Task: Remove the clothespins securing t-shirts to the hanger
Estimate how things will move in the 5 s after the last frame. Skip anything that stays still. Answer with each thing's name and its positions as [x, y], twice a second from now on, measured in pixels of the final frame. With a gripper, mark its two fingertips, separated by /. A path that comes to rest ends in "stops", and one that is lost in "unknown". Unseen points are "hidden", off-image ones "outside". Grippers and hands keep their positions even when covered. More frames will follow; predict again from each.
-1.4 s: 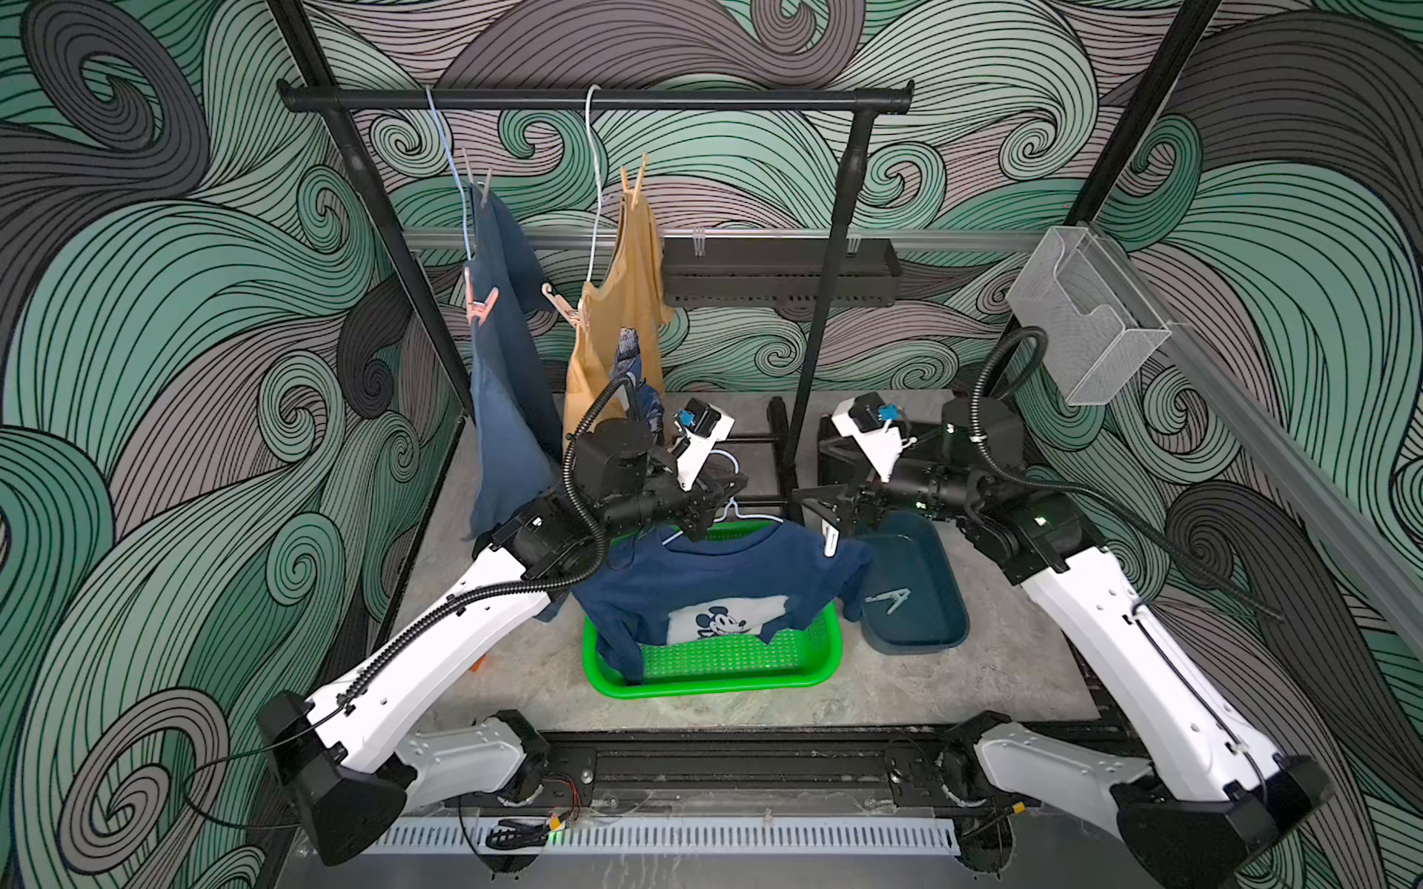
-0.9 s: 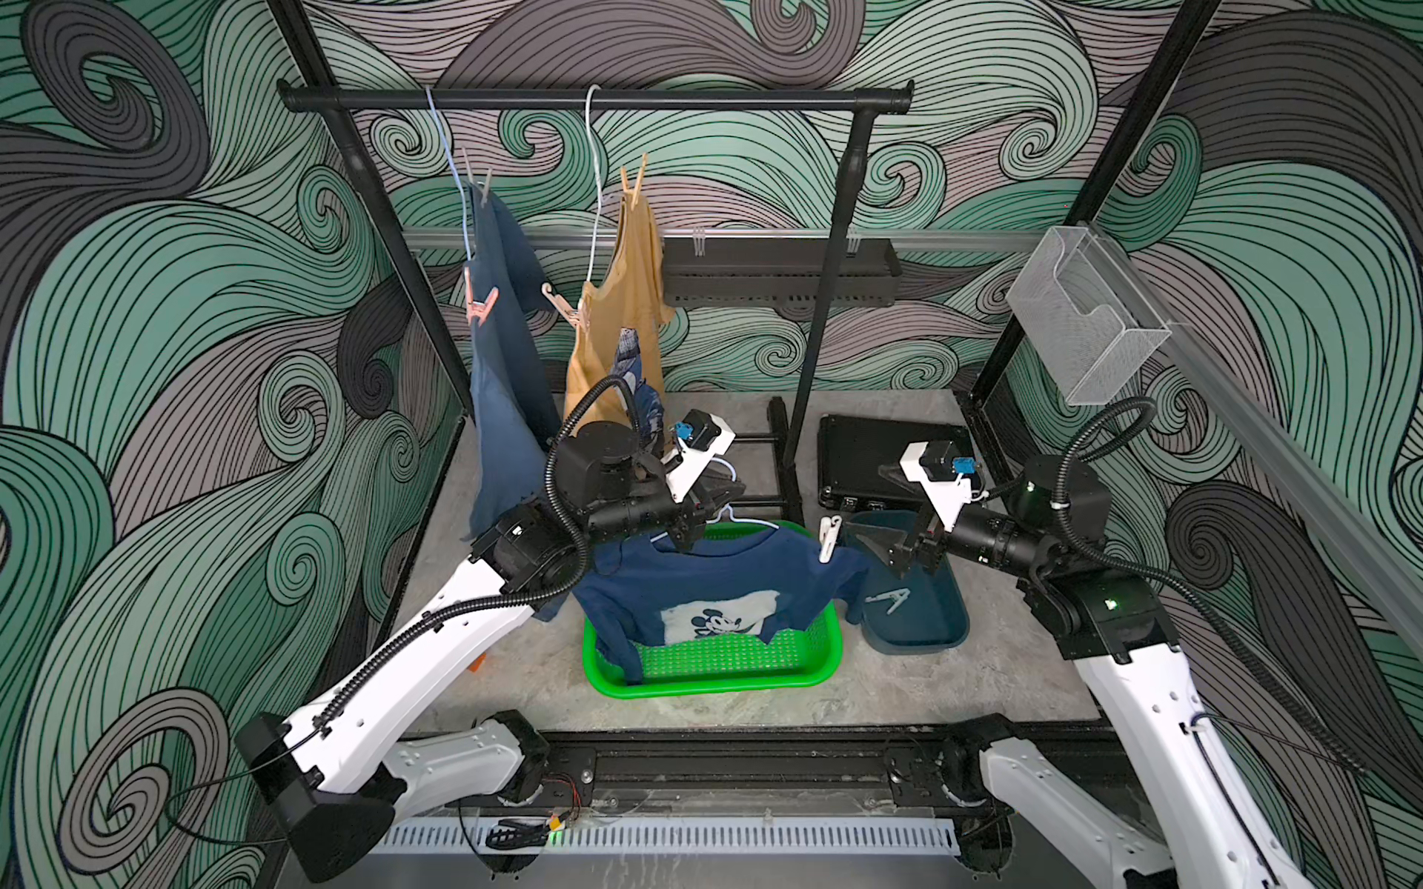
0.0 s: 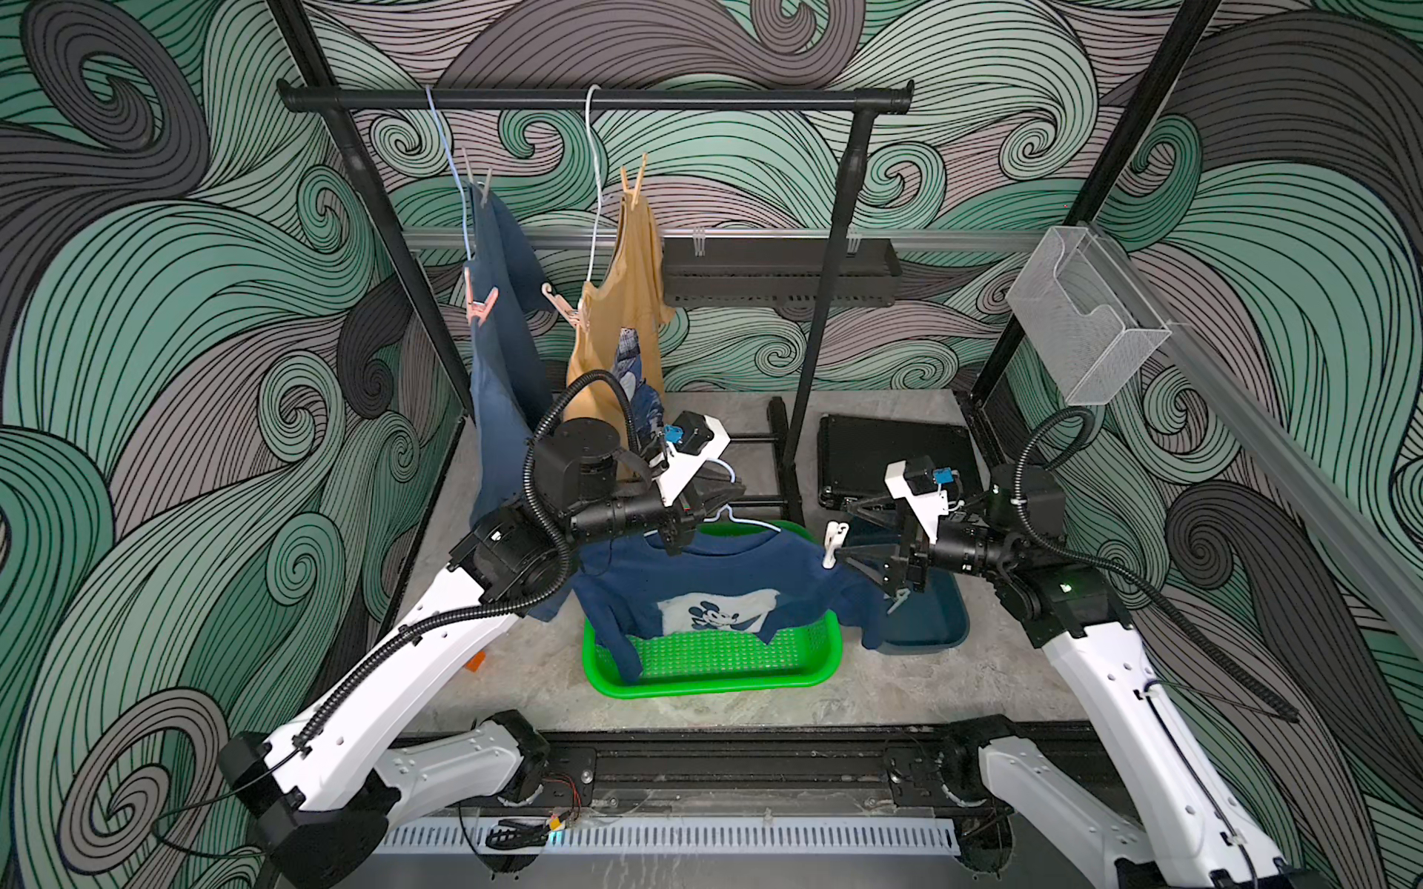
white clothespin: [834, 545] [835, 545] [835, 546] [837, 544] [840, 537] [859, 540] [882, 545] [900, 550] stops
robot's right gripper: [835, 553]/[847, 509] [823, 553]/[828, 519] [824, 548]/[826, 527] [824, 542]/[826, 530] [827, 529]/[829, 519] [831, 519]/[834, 510] [871, 502]/[877, 495] [891, 561]/[901, 553] [888, 565]/[905, 553] [883, 564]/[906, 549] [907, 507]/[949, 484]

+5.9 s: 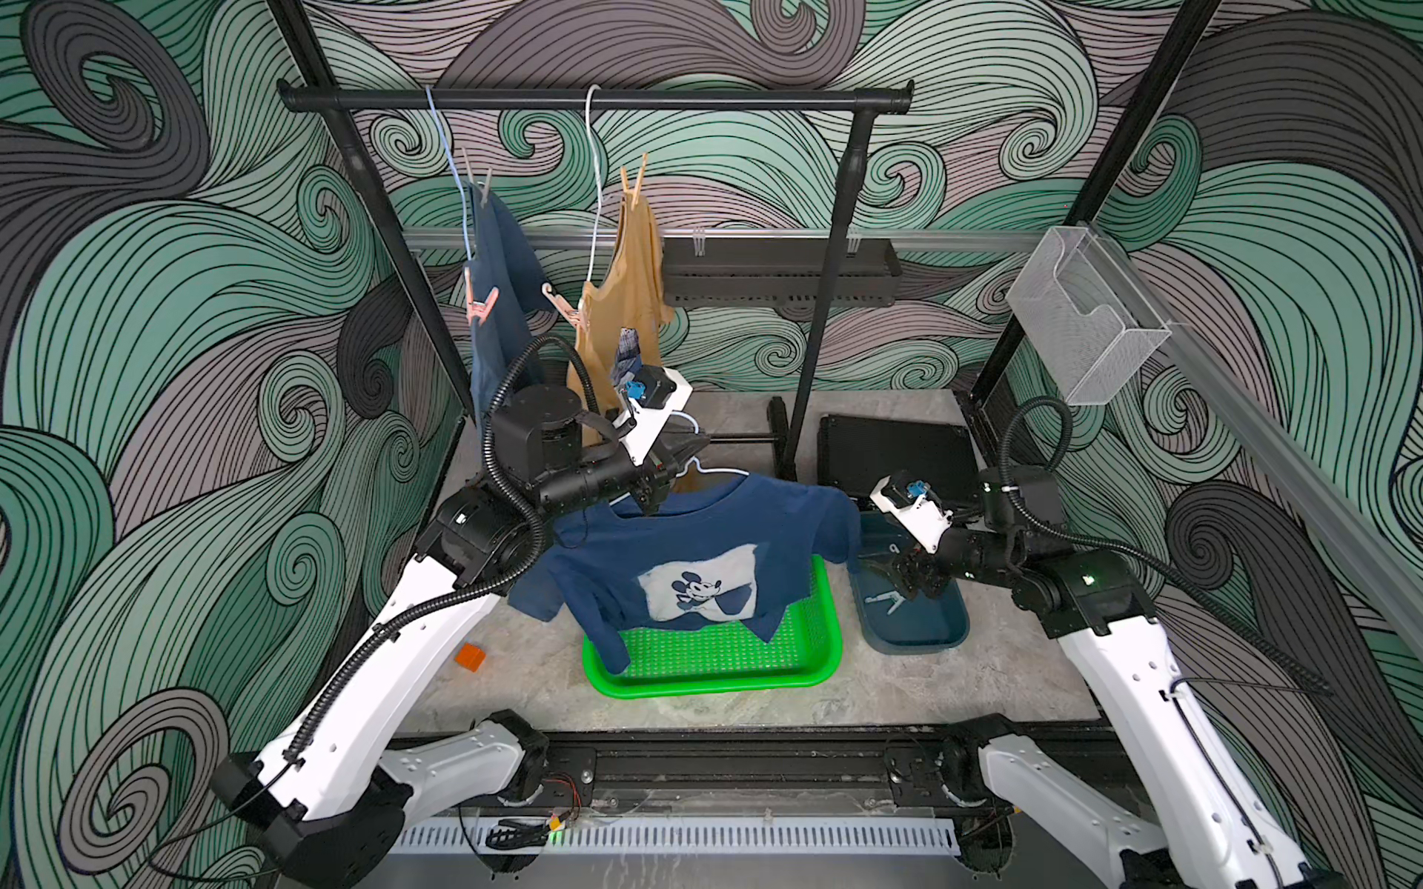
navy Mickey t-shirt: [694, 562] [699, 560] [705, 557] [709, 549] [711, 539] [712, 532] [713, 527] [710, 527] [709, 525] [709, 518] [706, 512]
light blue wire hanger: [691, 482] [688, 478] [684, 473] [676, 465] [667, 457] [664, 449] [662, 441] [659, 442] [657, 441] [657, 429] [660, 419]
robot's left gripper: [703, 435]/[705, 437] [707, 435]/[708, 437] [695, 428]/[696, 430] [669, 413]/[671, 414] [653, 404]/[655, 405] [645, 392]/[647, 394] [640, 388]/[641, 390] [634, 387]/[636, 389] [628, 385]/[629, 387] [623, 368]/[625, 369] [623, 360]/[625, 361]
robot's right gripper: [860, 561]/[886, 520] [849, 531]/[866, 511] [870, 526]/[871, 525] [898, 509]/[900, 508] [910, 503]/[912, 503] [927, 485]/[929, 484] [933, 482]/[935, 481] [926, 490]/[929, 489] [924, 495]/[926, 494] [933, 466]/[936, 466] [920, 493]/[922, 493]

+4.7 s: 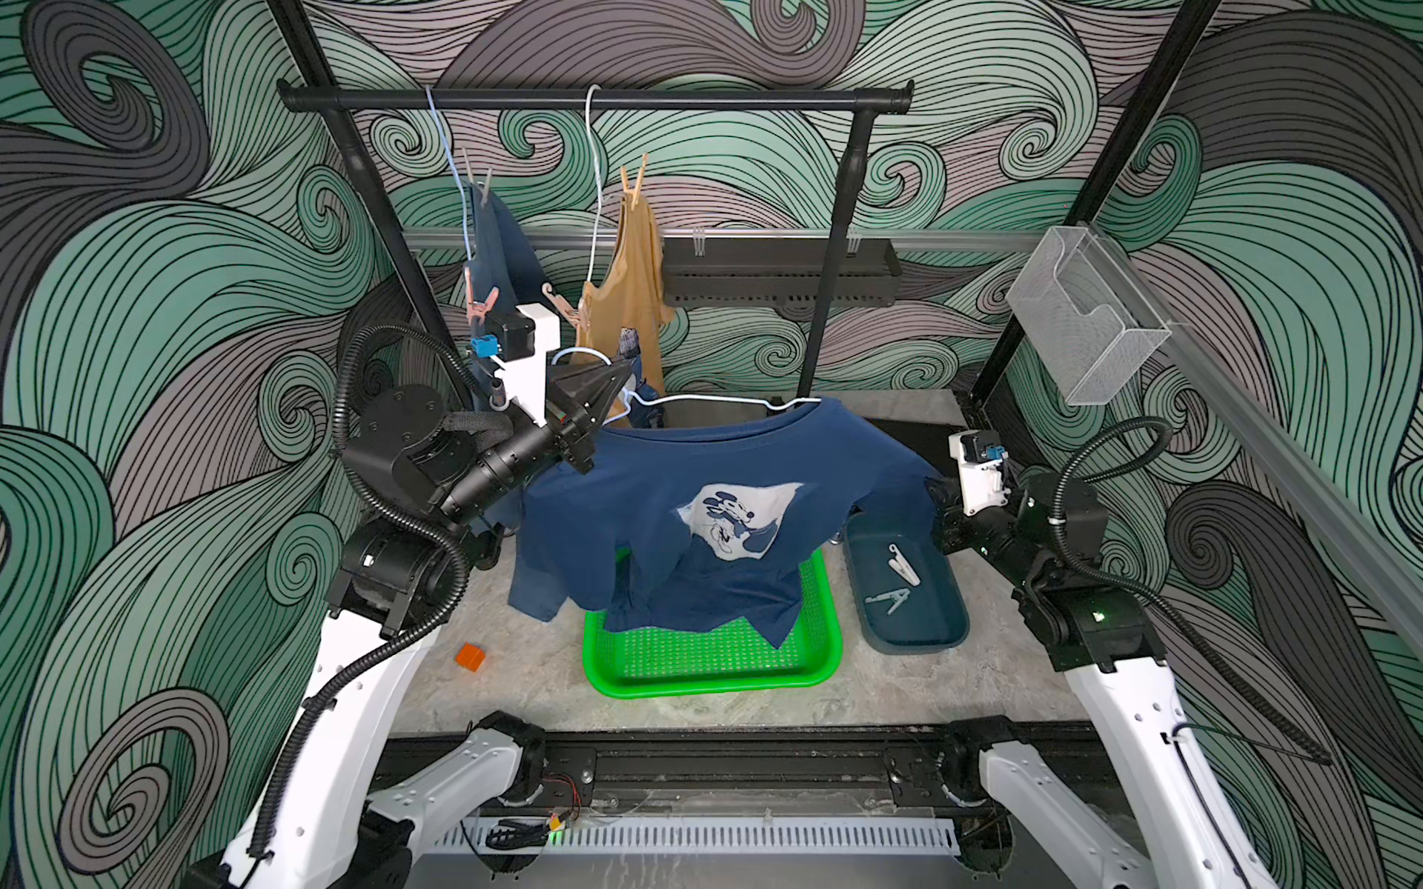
navy Mickey t-shirt: [709, 513] [705, 512] [695, 514] [689, 517] [694, 527] [700, 548] [733, 553] [775, 546] [765, 580] [734, 618] [726, 614]
light blue wire hanger: [658, 422] [661, 418] [664, 416] [662, 416] [669, 402] [681, 379] [683, 356] [674, 347] [661, 357] [651, 369] [655, 400]
robot's left gripper: [621, 361]/[623, 362] [626, 358]/[628, 359] [623, 341]/[625, 342] [626, 338]/[628, 339] [612, 328]/[614, 329] [620, 312]/[622, 312] [611, 280]/[612, 281] [604, 280]/[606, 280] [595, 288]/[597, 288] [592, 301]/[594, 302] [610, 323]/[612, 323]
robot's right gripper: [928, 481]/[930, 480] [912, 501]/[914, 500] [895, 501]/[897, 500] [885, 516]/[887, 515] [890, 524]/[892, 524] [867, 457]/[868, 456] [839, 431]/[841, 429] [830, 405]/[832, 403] [751, 491]/[753, 489] [730, 573]/[771, 545] [814, 579]/[866, 541]

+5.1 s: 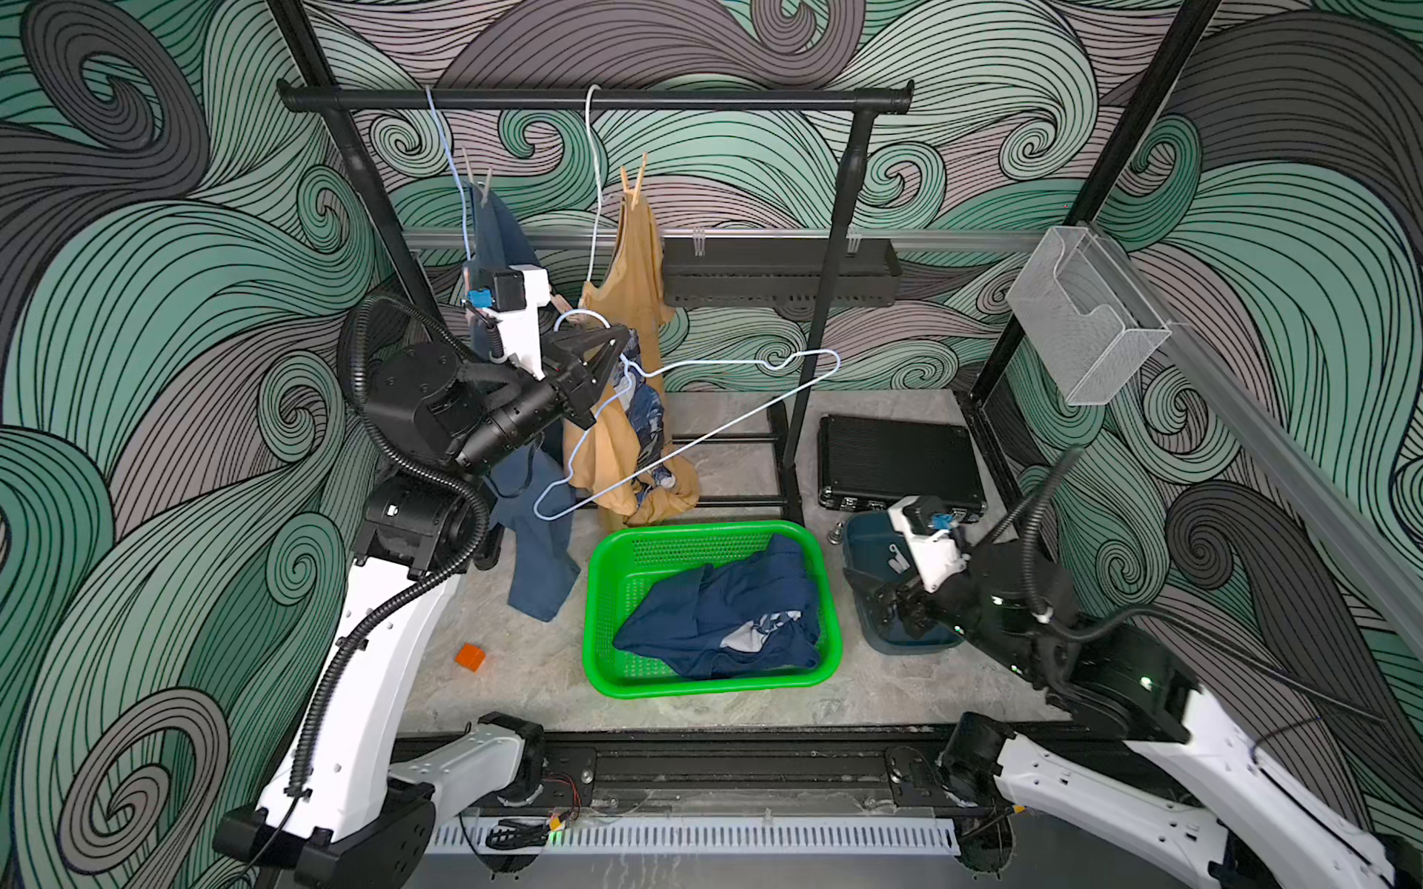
light blue wire hanger: [656, 407] [700, 465] [756, 520] [764, 523] [773, 527] [780, 487] [785, 384] [778, 282] [783, 213] [798, 206] [786, 220]
robot's left gripper: [620, 329]/[622, 330] [687, 378]/[688, 379] [767, 437]/[768, 439] [782, 440]/[782, 442] [781, 437]/[782, 439] [762, 412]/[780, 445] [697, 392]/[726, 427] [661, 413]/[695, 445] [661, 427]/[694, 455] stops
robot's right gripper: [845, 571]/[901, 532] [886, 489]/[953, 433] [781, 492]/[820, 443] [753, 491]/[782, 459] [752, 474]/[755, 470] [763, 465]/[765, 463] [787, 370]/[790, 369] [760, 213]/[763, 213] [802, 146]/[805, 146] [801, 158]/[804, 158] [775, 169]/[804, 168]

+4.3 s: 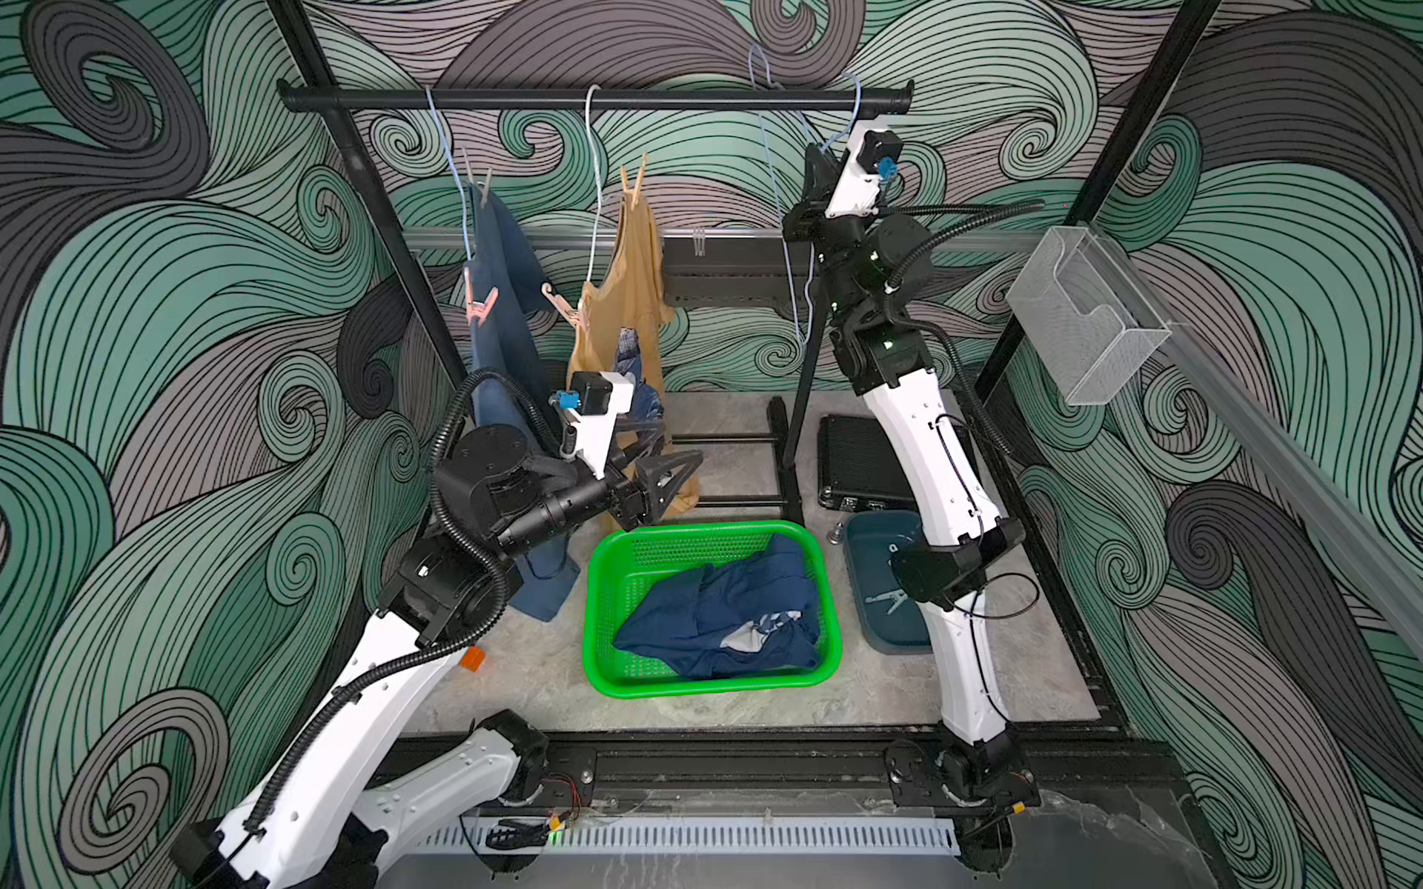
light blue wire hanger: [803, 200] [791, 214] [779, 229] [770, 240] [776, 240] [778, 243] [786, 242] [800, 237] [809, 236] stops
robot's left gripper: [664, 425]/[697, 452] [665, 425]/[698, 451] [663, 424]/[695, 450] [661, 425]/[694, 450] [651, 421]/[685, 447] [624, 430]/[662, 452] [561, 404]/[608, 426] [539, 245]/[610, 259] [554, 210]/[611, 207] [518, 241]/[568, 225] [558, 250]/[580, 222]
robot's right gripper: [814, 145]/[817, 145] [796, 158]/[805, 158] [744, 185]/[800, 179] [746, 191]/[815, 182] [760, 244]/[828, 235] [779, 284]/[848, 271] [801, 359]/[868, 334] [800, 447]/[859, 420] [807, 456]/[864, 429] [756, 466]/[809, 431] [751, 465]/[805, 426]

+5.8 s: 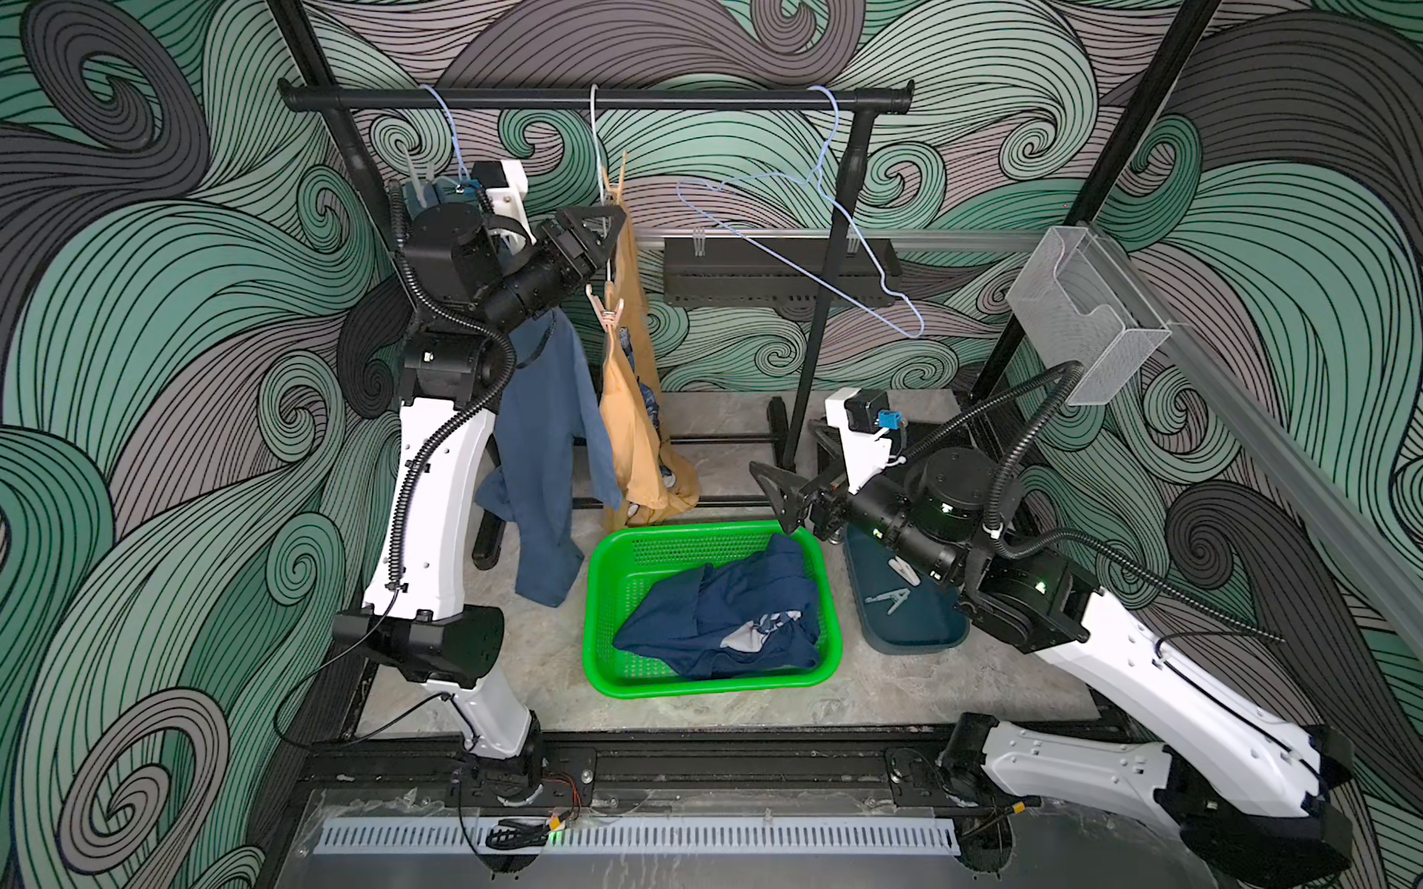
light blue wire hanger: [812, 227] [813, 230] [814, 233] [813, 236] [802, 236] [805, 238] [795, 239] [787, 242] [783, 244] [791, 242] [803, 238]
tan t-shirt: [636, 378] [633, 377] [629, 376] [638, 352] [645, 364] [647, 389] [645, 398] [658, 342] [683, 300] [678, 378] [660, 444]
white wire hanger: [609, 233] [608, 233] [607, 233] [611, 218] [633, 233] [630, 259] [625, 268] [620, 217] [631, 192] [627, 291] [609, 367]
pale pink clothespin: [607, 313] [600, 311] [594, 309] [576, 308] [595, 332] [587, 379] [574, 407] [575, 393] [588, 400] [567, 495] [547, 547]
yellow clothespin: [614, 180] [615, 180] [616, 180] [639, 147] [670, 160] [671, 174] [668, 169] [665, 136] hidden [685, 107] [663, 193]
robot's left gripper: [599, 236]/[619, 214] [609, 213]/[625, 194] [618, 224]/[625, 216] [618, 200]/[619, 198] [647, 225]/[648, 224] [643, 253]/[644, 252] [634, 282]/[636, 281] [615, 188]/[616, 187] [682, 169]/[684, 169] [618, 265]/[620, 266] [648, 401]/[650, 401]
robot's right gripper: [751, 465]/[805, 427] [751, 466]/[805, 427] [751, 466]/[806, 427] [751, 467]/[806, 427] [766, 465]/[823, 424] [782, 465]/[839, 426] [784, 469]/[841, 429] [788, 474]/[846, 435] stops

